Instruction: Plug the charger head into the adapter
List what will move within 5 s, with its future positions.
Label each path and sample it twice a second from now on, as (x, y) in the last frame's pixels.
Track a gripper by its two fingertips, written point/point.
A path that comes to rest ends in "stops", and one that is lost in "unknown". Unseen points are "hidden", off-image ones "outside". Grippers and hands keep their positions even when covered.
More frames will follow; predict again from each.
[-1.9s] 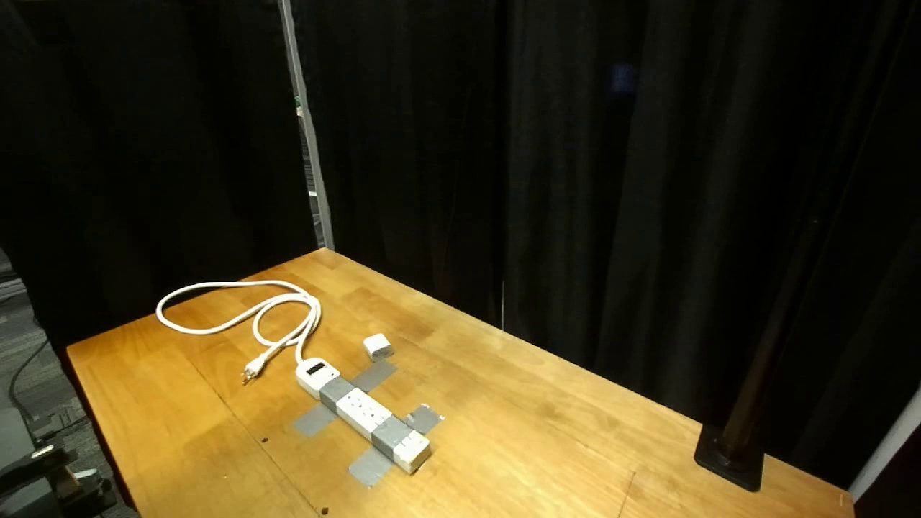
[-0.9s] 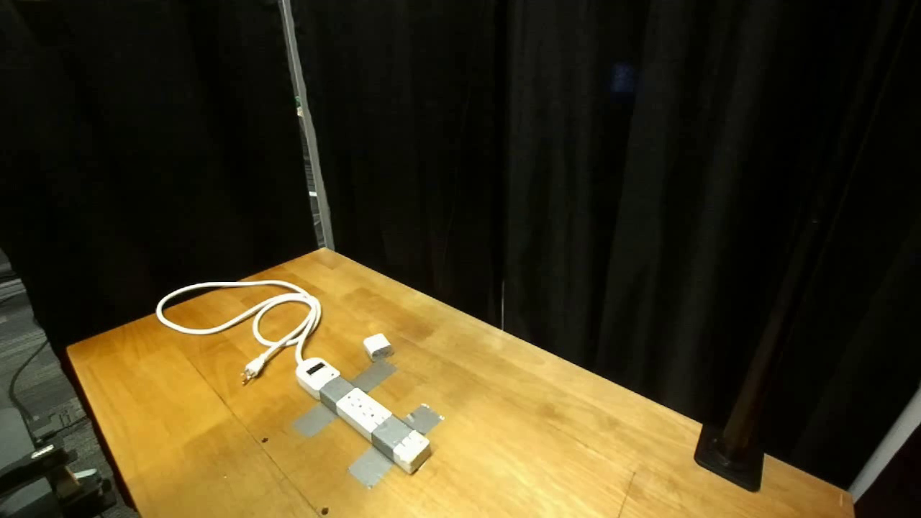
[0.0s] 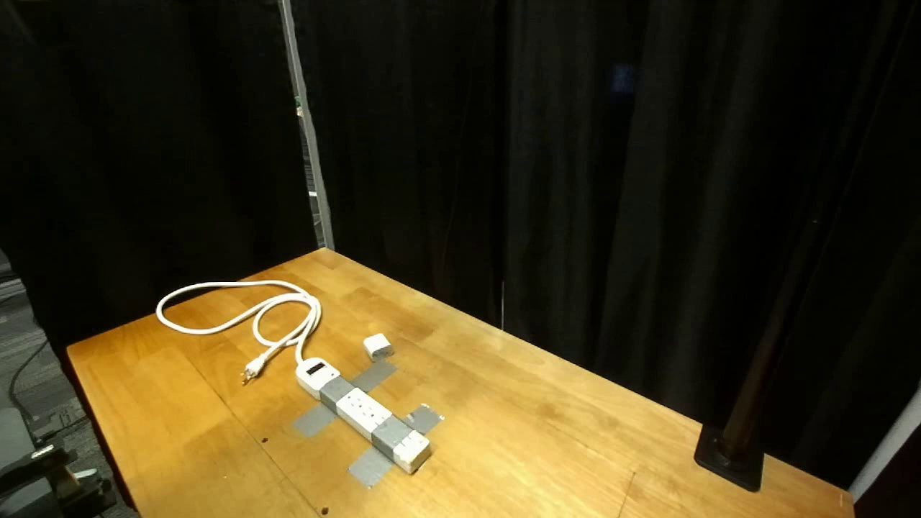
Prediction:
gripper: (60, 42)/(0, 51) (60, 42)/(0, 51) (60, 42)/(0, 51) (60, 42)/(0, 51) (60, 42)/(0, 51) (60, 42)/(0, 51) (60, 42)/(0, 51) (60, 42)/(0, 51) (61, 47)/outside (163, 133)/(73, 111) (270, 206)/(179, 184)

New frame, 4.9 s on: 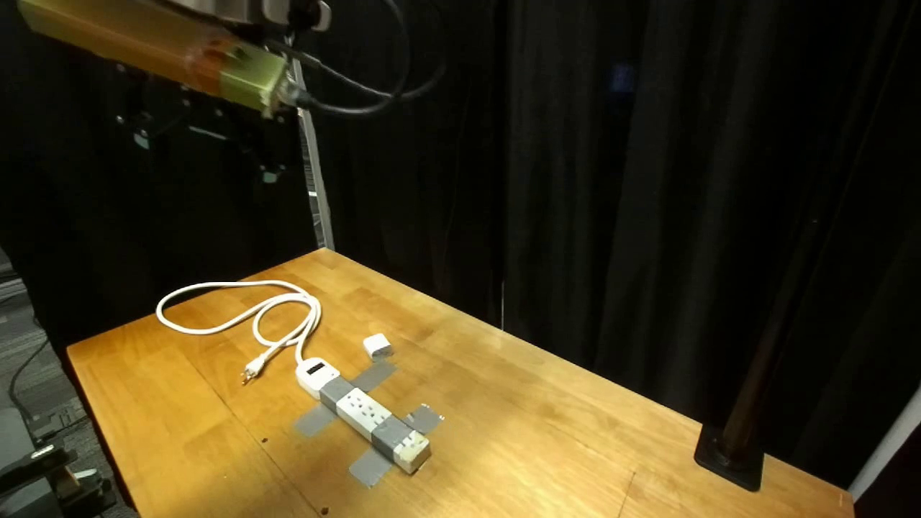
gripper: (260, 198)/(168, 175) (287, 258)/(209, 242) (256, 322)/(190, 311) (258, 319)/(194, 309) (316, 320)/(260, 325) (371, 332)/(323, 350) (398, 325)/(355, 346) (403, 357)/(362, 378) (405, 360)/(364, 380) (406, 354)/(365, 371) (397, 345)/(355, 359)

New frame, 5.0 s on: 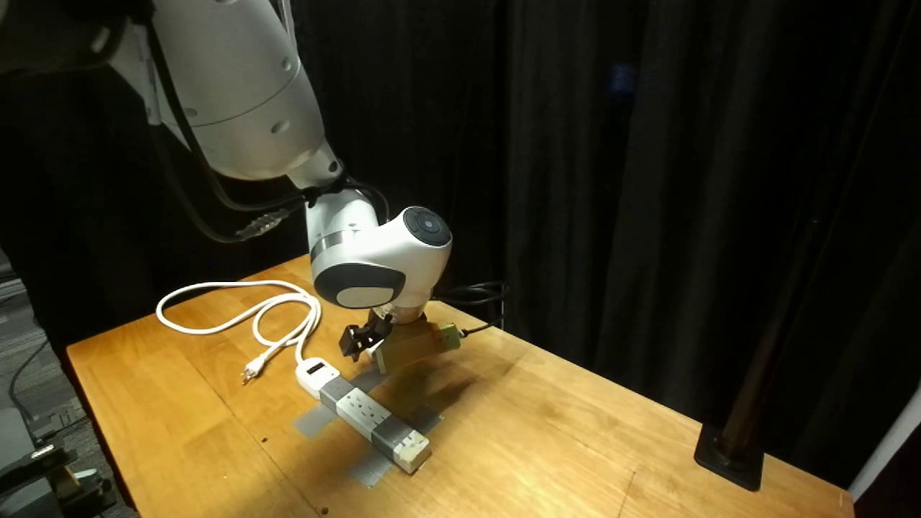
white charger head: (378, 347) hidden (373, 348) (377, 351) (390, 356) (436, 367) (442, 389) (436, 414) (431, 438) (429, 451) (424, 455)
gripper: (397, 345)/(355, 359) (392, 353)/(351, 365) (386, 344)/(346, 357) (382, 348)/(358, 356) (391, 352)/(370, 358) (451, 366)/(426, 371) (435, 405)/(404, 402) (421, 427)/(388, 422) (444, 448)/(411, 446) (449, 461)/(415, 460) (441, 468)/(408, 468)

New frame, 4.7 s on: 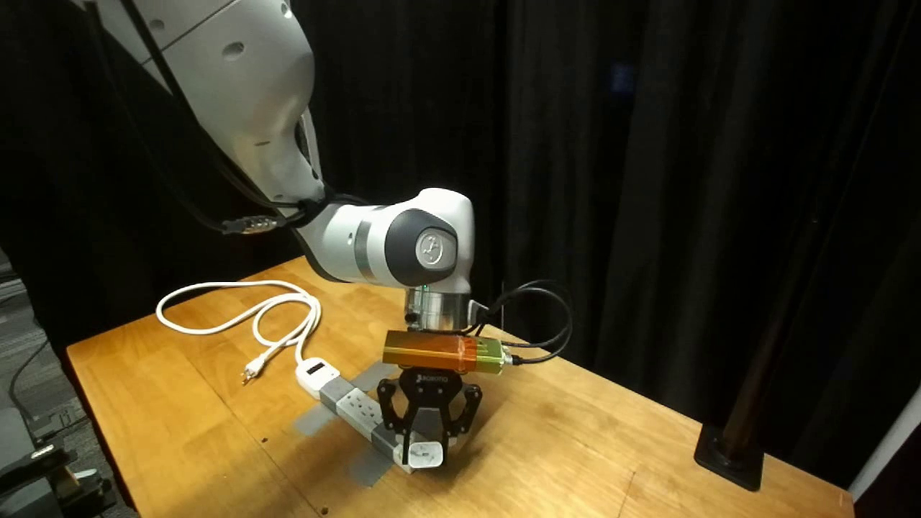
white charger head: (424, 453) (424, 456) (425, 457) (426, 454) (425, 450) (402, 440) (328, 421) (307, 382) (340, 348) (351, 364) (362, 379)
gripper: (443, 463)/(410, 463) (441, 469)/(408, 469) (441, 465)/(408, 468) (442, 461)/(409, 467) (442, 457)/(411, 467) (425, 449)/(396, 460) (329, 441)/(299, 448) (320, 381)/(292, 386) (352, 358)/(325, 365) (364, 388)/(337, 397) (376, 388)/(351, 399)

